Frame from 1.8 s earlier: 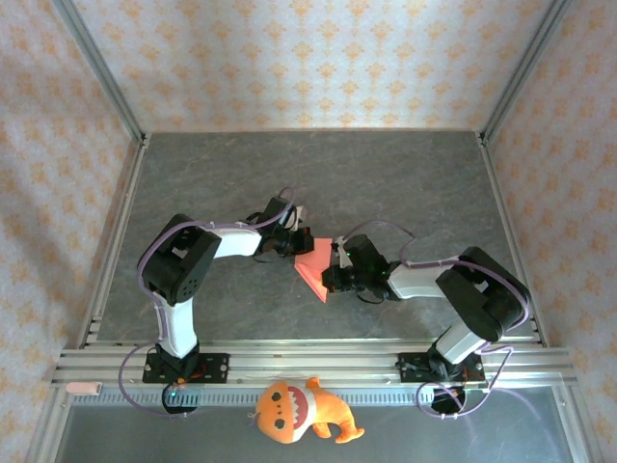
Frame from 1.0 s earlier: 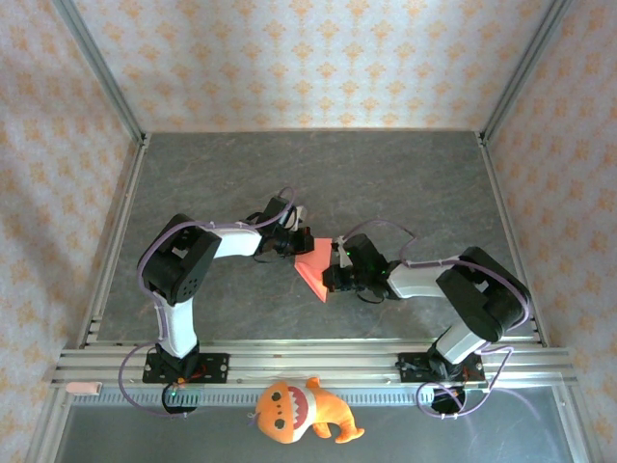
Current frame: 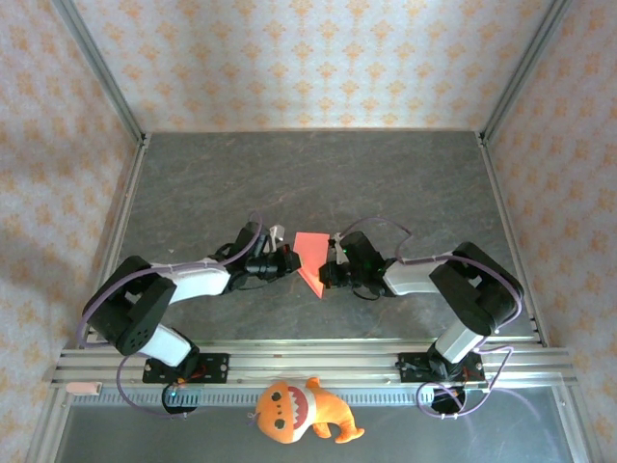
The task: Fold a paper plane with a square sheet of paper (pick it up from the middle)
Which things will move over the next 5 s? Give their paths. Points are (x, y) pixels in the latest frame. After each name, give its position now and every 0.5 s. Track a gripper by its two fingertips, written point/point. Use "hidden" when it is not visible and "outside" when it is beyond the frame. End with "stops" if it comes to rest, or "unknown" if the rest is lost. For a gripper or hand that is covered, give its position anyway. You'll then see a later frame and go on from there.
robot's right gripper: (320, 275)/(320, 275) (319, 274)/(319, 274) (319, 273)/(319, 273) (319, 273)/(319, 273) (317, 273)/(320, 273) (312, 271)/(312, 271) (304, 280)/(305, 280) (314, 290)/(314, 290) (324, 297)/(325, 297) (308, 289)/(308, 289) (324, 302)/(324, 302)

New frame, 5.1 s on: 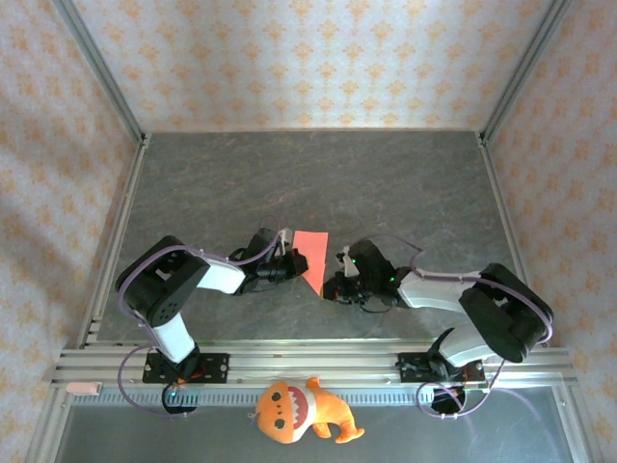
robot's left gripper: (307, 266)/(307, 266) (308, 266)/(308, 266) (307, 262)/(308, 262) (305, 268)/(305, 268) (295, 260)/(295, 260) (299, 253)/(299, 253) (305, 266)/(305, 266) (305, 266)/(305, 266) (305, 266)/(305, 266) (305, 265)/(305, 265) (296, 259)/(296, 259)
robot's right gripper: (322, 296)/(322, 296) (311, 282)/(311, 282) (314, 284)/(314, 284) (314, 284)/(315, 284) (315, 285)/(315, 285) (316, 285)/(316, 285) (317, 285)/(318, 285) (314, 286)/(315, 286) (327, 294)/(327, 294) (313, 283)/(314, 283) (316, 285)/(316, 286)

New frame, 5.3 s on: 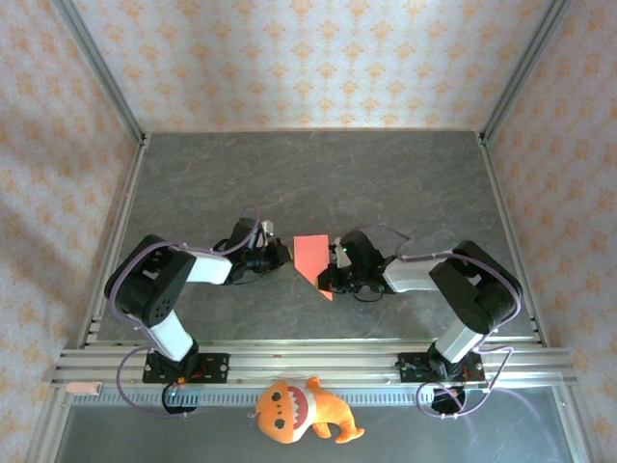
robot's left gripper: (291, 256)/(291, 256) (282, 254)/(287, 251) (290, 259)/(298, 253) (296, 260)/(304, 254) (296, 259)/(304, 253) (295, 257)/(305, 250) (294, 257)/(304, 250) (292, 256)/(304, 248) (298, 260)/(308, 252) (305, 257)/(313, 251) (311, 252)/(318, 247)
robot's right gripper: (318, 287)/(318, 287) (327, 272)/(331, 272) (335, 267)/(344, 269) (329, 270)/(335, 271) (324, 283)/(326, 283) (330, 286)/(330, 286) (331, 284)/(332, 284) (333, 266)/(342, 269) (336, 268)/(345, 271) (337, 266)/(347, 269) (344, 263)/(353, 265)

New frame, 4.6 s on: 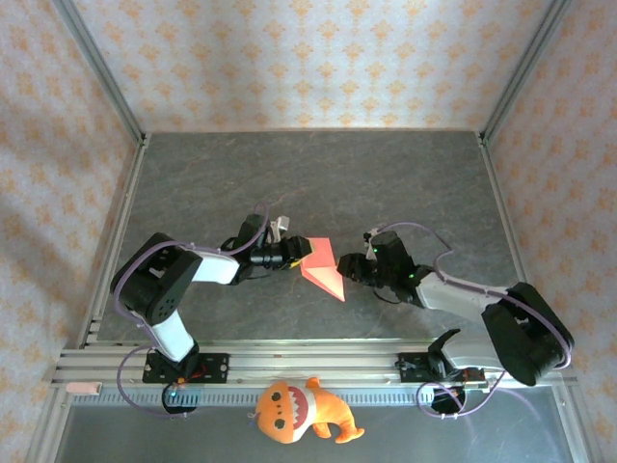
folded coral paper sheet: (321, 265) (322, 265) (321, 263) (321, 262) (320, 262) (320, 261) (320, 261) (311, 265) stops
robot's left gripper: (307, 255)/(314, 250) (312, 251)/(318, 247) (315, 247)/(316, 246) (315, 247)/(316, 246) (315, 246)/(317, 245) (316, 246)/(318, 245) (316, 246)/(318, 245) (303, 244)/(316, 234) (289, 243)/(304, 232) (287, 244)/(303, 232) (287, 251)/(302, 238)
robot's right gripper: (339, 266)/(348, 268) (345, 263)/(354, 265) (336, 277)/(346, 275) (330, 289)/(341, 282) (333, 285)/(340, 280) (333, 283)/(337, 281) (335, 282)/(335, 282) (329, 280)/(330, 279) (324, 285)/(324, 285) stops

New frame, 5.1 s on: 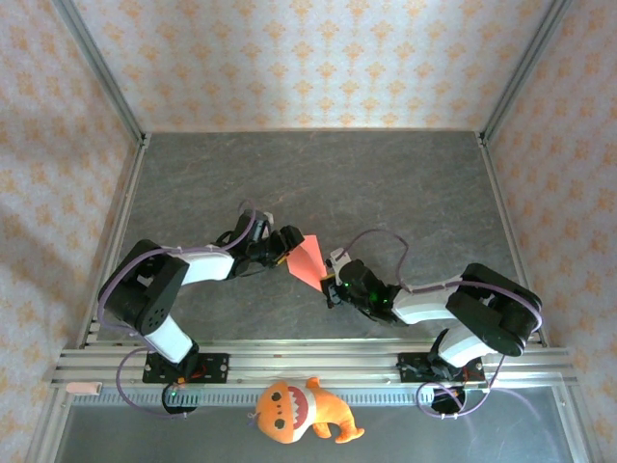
robot's left gripper: (288, 252)/(302, 239) (294, 248)/(304, 238) (298, 244)/(299, 242) (299, 243)/(299, 243) (299, 244)/(299, 243) (300, 245)/(300, 245) (300, 245)/(300, 245) (300, 245)/(300, 245) (299, 245)/(302, 242) (277, 233)/(290, 221) (270, 240)/(284, 227)

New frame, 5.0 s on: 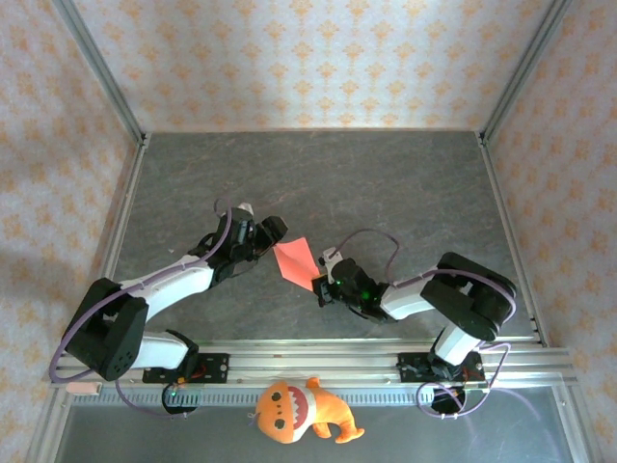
robot's left gripper: (270, 240)/(284, 227) (271, 243)/(280, 233) (277, 245)/(278, 244) (289, 248)/(289, 248) (308, 255)/(308, 255) (308, 257)/(308, 257) stops

